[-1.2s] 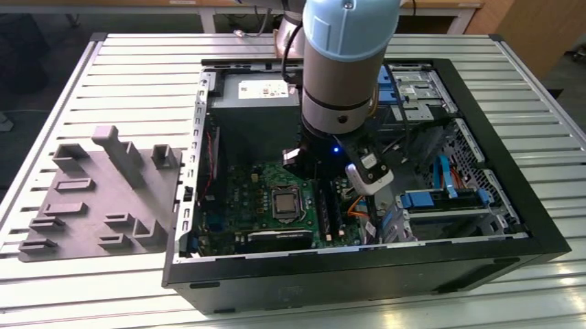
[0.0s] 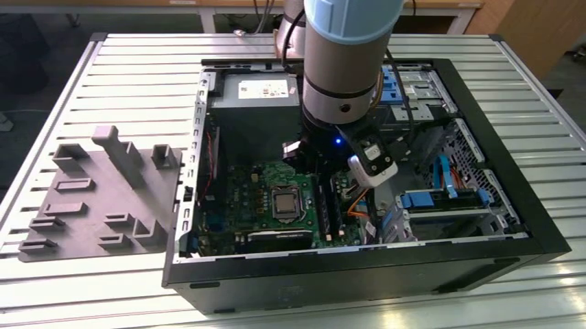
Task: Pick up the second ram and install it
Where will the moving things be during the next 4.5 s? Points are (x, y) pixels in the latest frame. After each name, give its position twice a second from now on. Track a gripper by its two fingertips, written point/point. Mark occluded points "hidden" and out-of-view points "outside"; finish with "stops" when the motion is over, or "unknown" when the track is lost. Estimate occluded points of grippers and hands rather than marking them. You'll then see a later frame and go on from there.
gripper: (327, 183)/(321, 183) (326, 183)/(322, 183) (324, 183)/(324, 183) (324, 183)/(324, 183) (324, 181)/(323, 181) (323, 179)/(323, 179) (323, 177)/(323, 177) (323, 175)/(322, 175) (322, 173)/(322, 173) (322, 171)/(321, 171)

